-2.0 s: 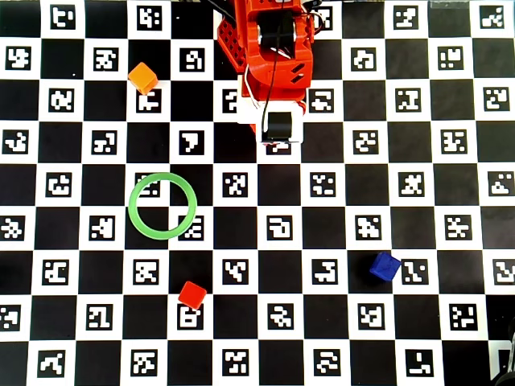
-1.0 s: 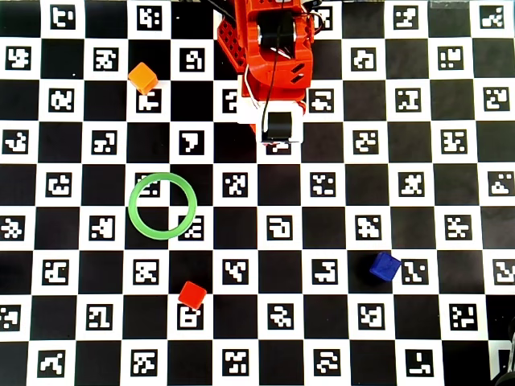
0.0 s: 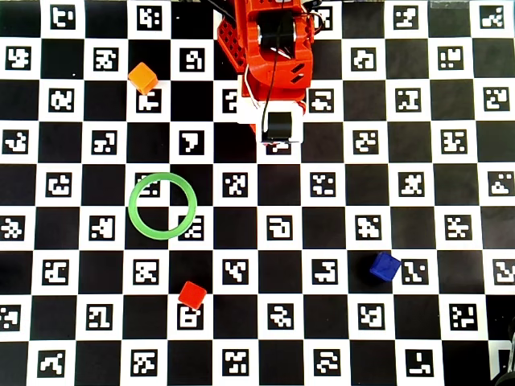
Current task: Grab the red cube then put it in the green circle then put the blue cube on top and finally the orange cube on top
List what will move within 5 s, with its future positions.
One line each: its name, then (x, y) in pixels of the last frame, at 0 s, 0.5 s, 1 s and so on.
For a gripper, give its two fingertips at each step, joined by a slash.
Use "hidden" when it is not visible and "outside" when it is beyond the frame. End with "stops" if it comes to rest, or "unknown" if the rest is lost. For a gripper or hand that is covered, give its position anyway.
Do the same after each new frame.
red robot gripper: (269, 142)/(275, 142) (269, 142)/(275, 142) (269, 142)/(276, 142) (274, 142)/(281, 142) (283, 164)/(292, 166) (271, 172)/(287, 186) (255, 193)/(262, 219) (237, 221)/(232, 257) (205, 258)/(191, 299) (195, 280)/(179, 324) (194, 283)/(179, 329)

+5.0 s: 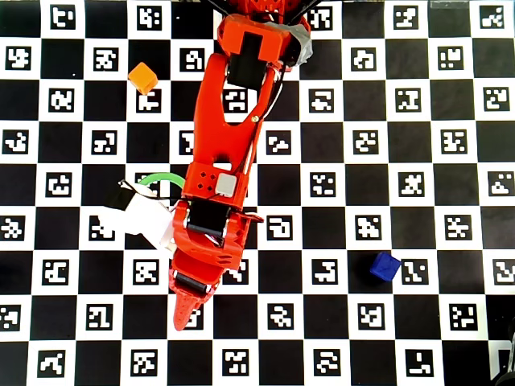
red robot gripper: (194, 283)/(179, 329) (196, 284)/(180, 330) (196, 285)/(179, 332) (194, 285)/(176, 332) (194, 285)/(183, 321) (193, 285)/(189, 307) (212, 265)/(208, 287) (203, 224)/(201, 247) (187, 195)/(187, 217) (170, 183)/(172, 205) (162, 187)/(162, 209)

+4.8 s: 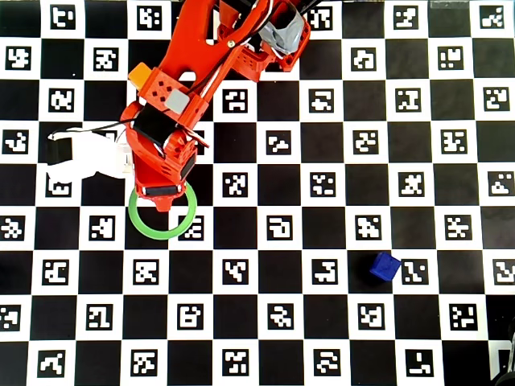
red robot gripper: (163, 184)/(163, 206) (161, 192)/(159, 214) (160, 193)/(159, 216) (161, 193)/(160, 216) (162, 193)/(160, 216) (162, 193)/(160, 216) (162, 193)/(160, 233) (162, 193)/(160, 240) (198, 189)/(193, 234) (262, 191)/(253, 234) (352, 206)/(345, 249)

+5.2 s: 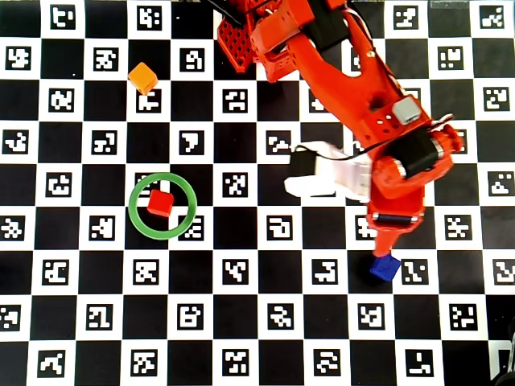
red robot gripper: (384, 213)/(380, 257) (406, 232)/(403, 274) (399, 250)/(387, 290) (397, 252)/(381, 290) (395, 255)/(377, 293) (393, 257)/(374, 295) (393, 259)/(374, 296) (391, 259)/(375, 292) (388, 258)/(376, 284) (377, 257)/(367, 278) (338, 253)/(330, 275)

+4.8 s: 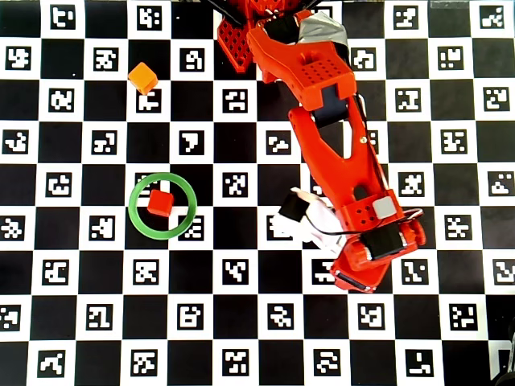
red robot gripper: (364, 257)/(354, 277) (299, 248)/(293, 270) (198, 201)/(196, 224) (175, 180)/(173, 202) (163, 183)/(160, 205) (161, 192)/(157, 215) (159, 191)/(154, 214) (159, 191)/(154, 214) (159, 190)/(152, 227) (164, 184)/(155, 229) (165, 166)/(155, 211)

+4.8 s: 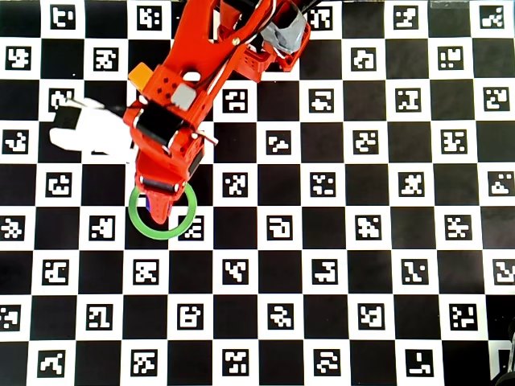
red robot gripper: (169, 179)/(159, 224) (158, 147)/(149, 192) (147, 115)/(139, 161) (136, 83)/(130, 130) (141, 81)/(131, 124) (146, 80)/(133, 117) (150, 79)/(134, 110) (145, 76)/(126, 107) (140, 74)/(120, 103) (140, 74)/(127, 96) (140, 74)/(133, 90)

